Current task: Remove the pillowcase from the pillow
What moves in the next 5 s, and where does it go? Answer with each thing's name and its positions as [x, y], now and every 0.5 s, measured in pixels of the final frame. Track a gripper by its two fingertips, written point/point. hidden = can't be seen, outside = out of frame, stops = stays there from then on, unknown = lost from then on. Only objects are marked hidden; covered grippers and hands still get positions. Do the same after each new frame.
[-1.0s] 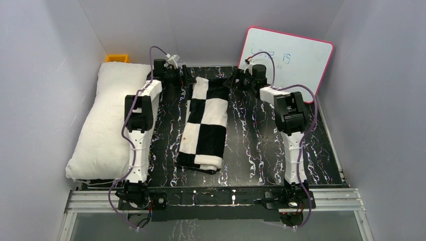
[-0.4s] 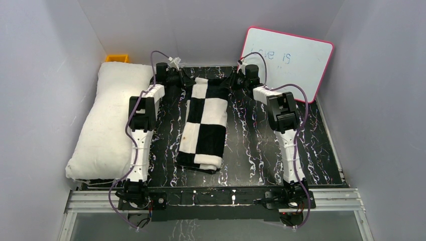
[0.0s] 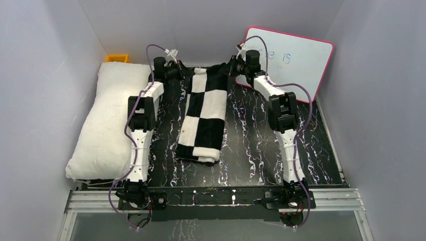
black and white checkered pillowcase: [203, 114] [204, 105] [204, 118] [200, 139] [202, 142] [203, 145] [207, 147] [204, 151] [202, 152] [178, 134] [175, 132]
robot's left gripper: [194, 73]/[195, 73] [191, 60]/[191, 60] [185, 86]/[186, 86] [184, 120]/[184, 121] [173, 117]/[186, 124] [185, 130]/[195, 131] [178, 152]/[190, 148] [161, 115]/[179, 112] [148, 114]/[170, 112] [135, 99]/[155, 93] [163, 116]/[177, 110]
robot's right gripper: [221, 71]/[221, 71] [223, 72]/[223, 72] [221, 89]/[221, 89] [214, 148]/[214, 148] [213, 150]/[224, 138] [210, 145]/[212, 143] [200, 175]/[206, 167] [192, 144]/[207, 133] [198, 155]/[211, 144] [168, 137]/[177, 124] [172, 135]/[181, 122]

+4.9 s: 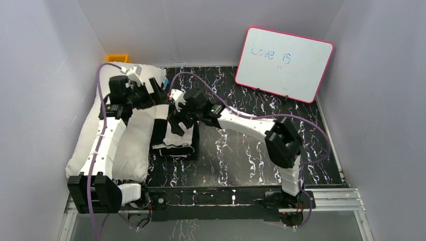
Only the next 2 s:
robot's left gripper: [154, 101]/[170, 96] [169, 129]/[182, 122] [157, 110]/[174, 105] [154, 76]/[172, 79] [148, 78]/[168, 80]
robot's right gripper: [171, 132]/[181, 118] [173, 166]/[180, 156] [178, 155]/[184, 142] [237, 80]/[254, 81] [252, 79]/[271, 83]

